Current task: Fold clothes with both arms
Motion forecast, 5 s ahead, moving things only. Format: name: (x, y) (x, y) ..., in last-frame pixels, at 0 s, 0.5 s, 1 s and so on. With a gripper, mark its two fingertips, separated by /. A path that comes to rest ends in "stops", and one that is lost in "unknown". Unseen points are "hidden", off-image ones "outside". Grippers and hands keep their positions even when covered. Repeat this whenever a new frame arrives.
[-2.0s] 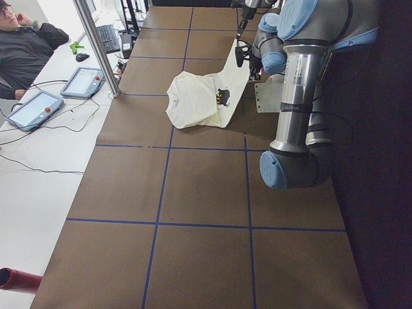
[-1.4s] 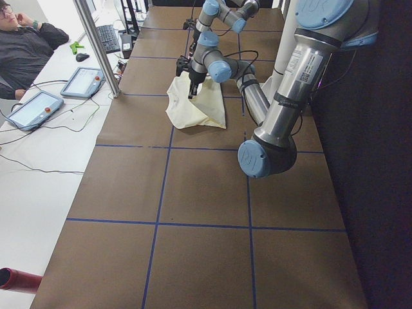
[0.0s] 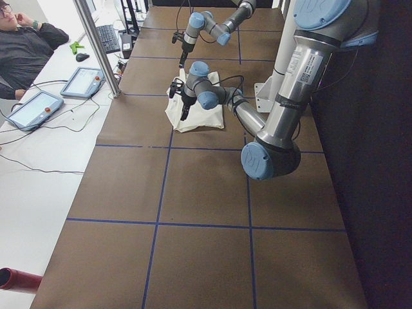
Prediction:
cream T-shirt: (195, 102) (195, 102) (195, 102) (195, 102) (195, 102) (190, 105) (184, 108) (179, 109) (174, 110) stops
robot's left gripper: (181, 120)/(182, 113) (203, 124)/(205, 111) (218, 128)/(218, 118) (220, 128)/(220, 119) (221, 125)/(221, 122) (215, 128)/(215, 127) (180, 137)/(180, 136) (143, 131)/(143, 130) (133, 132)/(135, 129) (133, 135)/(140, 123) (134, 134)/(142, 122)
robot's right gripper: (180, 68)/(182, 63) (179, 64)/(181, 57) (179, 64)/(181, 56) (179, 64)/(181, 56) (179, 64)/(181, 56) (179, 63)/(181, 56) (179, 63)/(181, 56) (180, 62)/(182, 55) (182, 62)/(185, 55) (187, 75)/(190, 69) (190, 87)/(193, 82)

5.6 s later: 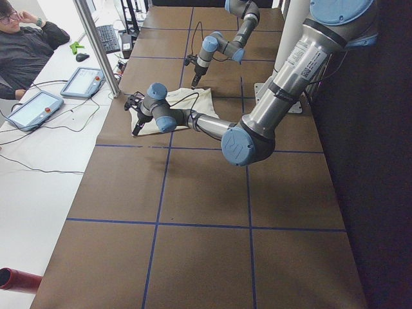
cream T-shirt: (173, 111) (173, 111) (173, 110) (173, 110) (181, 105) (190, 101) (193, 98) stops
robot's right gripper: (193, 90)/(195, 85) (195, 91)/(197, 87) (196, 91)/(197, 89) (194, 86)/(194, 86) (204, 80)/(204, 80) (216, 80)/(217, 80) (219, 83)/(219, 77) (226, 86)/(221, 77) (227, 86)/(223, 79) (225, 83)/(225, 83) (224, 80)/(224, 80)

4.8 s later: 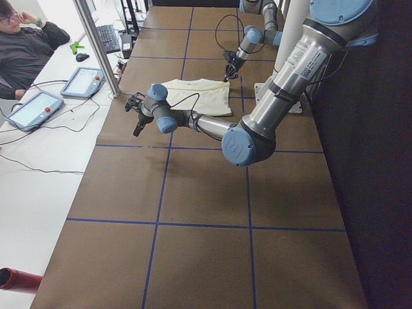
robot's left gripper: (136, 136)/(143, 124) (136, 135)/(143, 124) (136, 135)/(143, 123) (144, 130)/(150, 117) (180, 119)/(181, 105) (216, 114)/(214, 100) (228, 114)/(224, 105) (230, 112)/(226, 103) (231, 112)/(228, 104) (233, 111)/(230, 105) (232, 109)/(232, 108)
robot's right gripper: (225, 82)/(224, 82) (225, 78)/(225, 78) (227, 79)/(227, 77) (222, 75)/(221, 70) (218, 71)/(218, 67) (213, 67)/(215, 65) stops

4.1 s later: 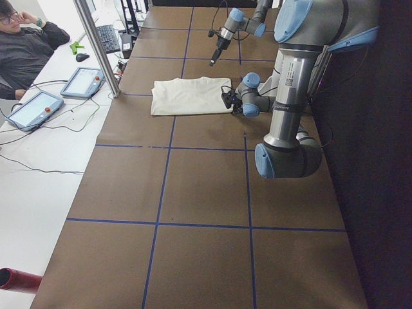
robot's left gripper: (232, 112)/(228, 104) (233, 111)/(231, 105) (232, 108)/(232, 108) (232, 107)/(231, 107) (232, 107)/(231, 106) (232, 107)/(232, 107) (232, 107)/(232, 107) (232, 107)/(232, 107) (232, 106)/(232, 106) (234, 94)/(234, 94) (243, 79)/(242, 78)
robot's right gripper: (210, 66)/(213, 63) (210, 66)/(213, 63) (209, 68)/(213, 66) (208, 74)/(212, 71) (210, 79)/(214, 74) (213, 81)/(217, 77) (214, 82)/(217, 78) (216, 82)/(217, 80) (216, 80)/(216, 80) (217, 73)/(217, 73) (229, 61)/(229, 61)

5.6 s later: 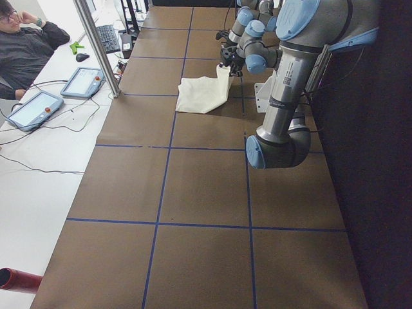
cream T-shirt: (205, 91) (201, 93) (197, 94) stops
robot's left gripper: (228, 76)/(228, 75) (205, 80)/(205, 80) (191, 89)/(191, 89) (186, 99)/(186, 98) (184, 101)/(184, 100) (177, 103)/(178, 93) (173, 106)/(175, 93) stops
robot's right gripper: (219, 67)/(219, 67) (205, 70)/(206, 70) (197, 77)/(198, 76) (196, 78)/(196, 78) (195, 78)/(196, 77) (193, 77)/(197, 70) (203, 81)/(205, 73) (209, 86)/(211, 78) (205, 89)/(208, 81) (195, 85)/(199, 77) (179, 78)/(184, 69)

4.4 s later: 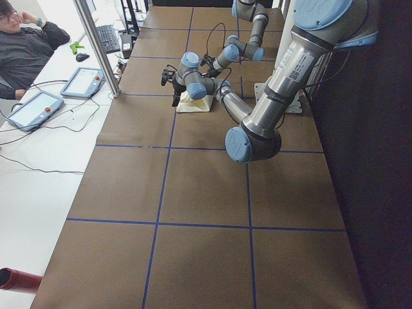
robot's left gripper: (173, 106)/(175, 93) (173, 106)/(175, 93) (173, 106)/(176, 93) (174, 107)/(176, 94) (174, 107)/(176, 94) (175, 107)/(177, 94) (175, 108)/(177, 95) (175, 107)/(177, 94) (181, 102)/(185, 88) (197, 99)/(206, 87) (200, 100)/(211, 90)
robot's right gripper: (199, 87)/(203, 79) (185, 81)/(189, 71) (172, 76)/(176, 67) (181, 79)/(184, 71) (187, 79)/(189, 73) (188, 77)/(188, 76) (180, 74)/(181, 74) (173, 77)/(175, 72) (166, 66)/(167, 57) (166, 58)/(165, 50) (167, 56)/(166, 49)

